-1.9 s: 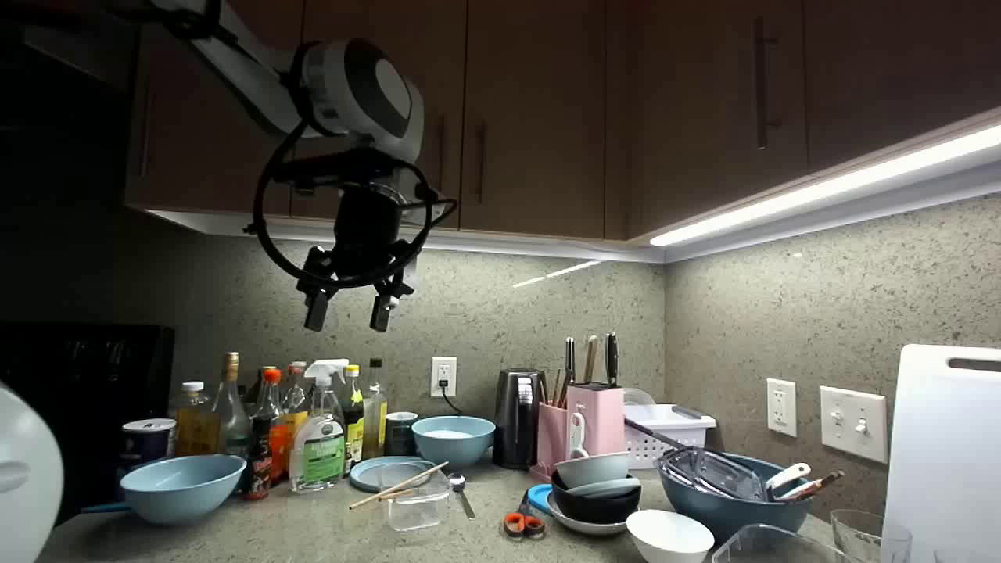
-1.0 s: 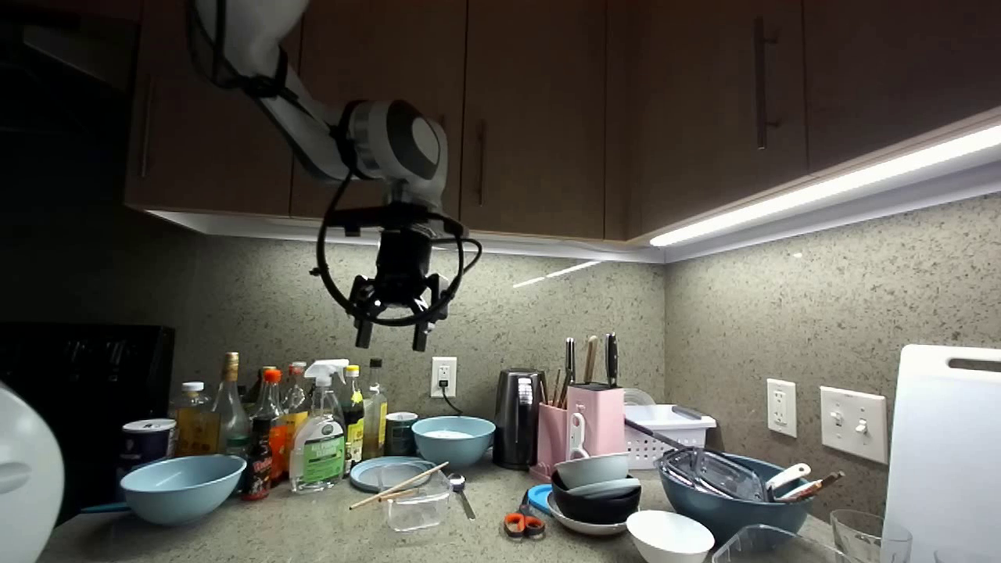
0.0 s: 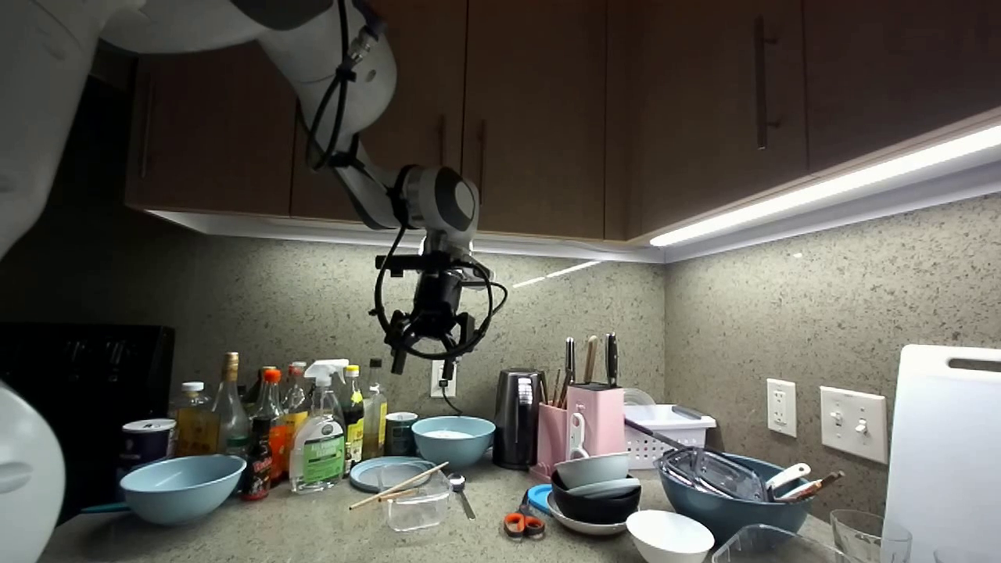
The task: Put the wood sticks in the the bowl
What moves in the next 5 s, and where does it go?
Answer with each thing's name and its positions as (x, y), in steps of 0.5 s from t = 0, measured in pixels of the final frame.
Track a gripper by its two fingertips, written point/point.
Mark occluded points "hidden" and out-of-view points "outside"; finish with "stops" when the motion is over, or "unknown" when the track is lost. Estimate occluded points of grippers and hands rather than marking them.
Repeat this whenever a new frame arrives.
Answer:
long wooden stick: (399, 485) (399, 485) (399, 485) (399, 485) (399, 485) (398, 485) (390, 481) (362, 461) (339, 445) (348, 450) (357, 456)
gripper: (445, 380)/(399, 376) (412, 428)/(373, 416) (402, 441)/(373, 426) (404, 460)/(377, 444) (407, 486)/(381, 470) (404, 489)/(384, 476) (397, 489)/(389, 484) (382, 481)/(380, 480) (334, 447)/(332, 446) (339, 418)/(336, 417) (358, 453)/(354, 452)

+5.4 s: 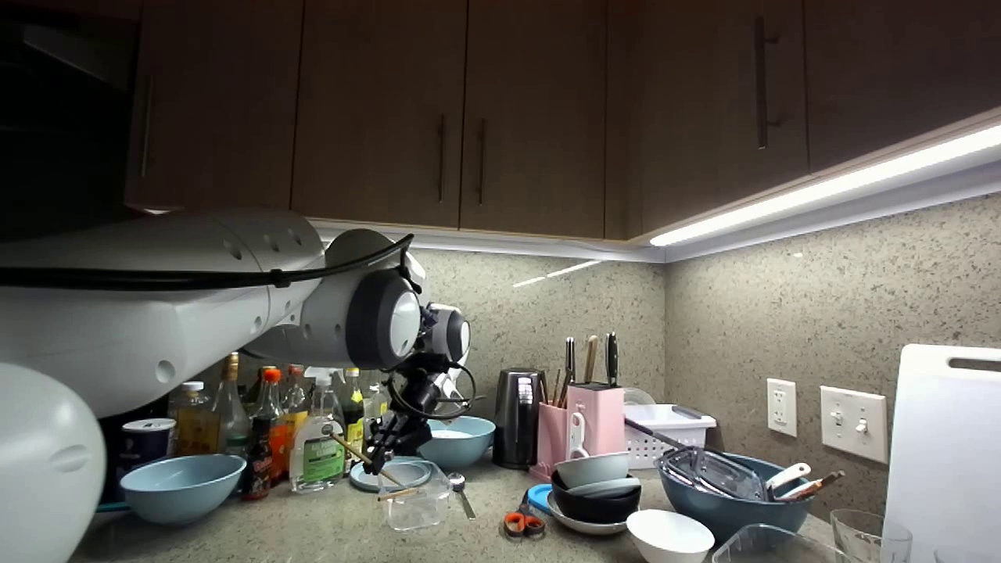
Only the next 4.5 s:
long wooden stick: (364, 460) (382, 476) (387, 484) (387, 488) (386, 491) (370, 504) (355, 517) (334, 528) (319, 532) (319, 532)
gripper: (373, 472)/(369, 471) (384, 485)/(381, 485) (396, 486)/(393, 486) (383, 490)/(379, 490) (382, 501)/(378, 501) (384, 498)/(380, 498) (395, 496)/(379, 495) (409, 493)/(372, 489) (395, 476)/(356, 465) (378, 435)/(351, 420)

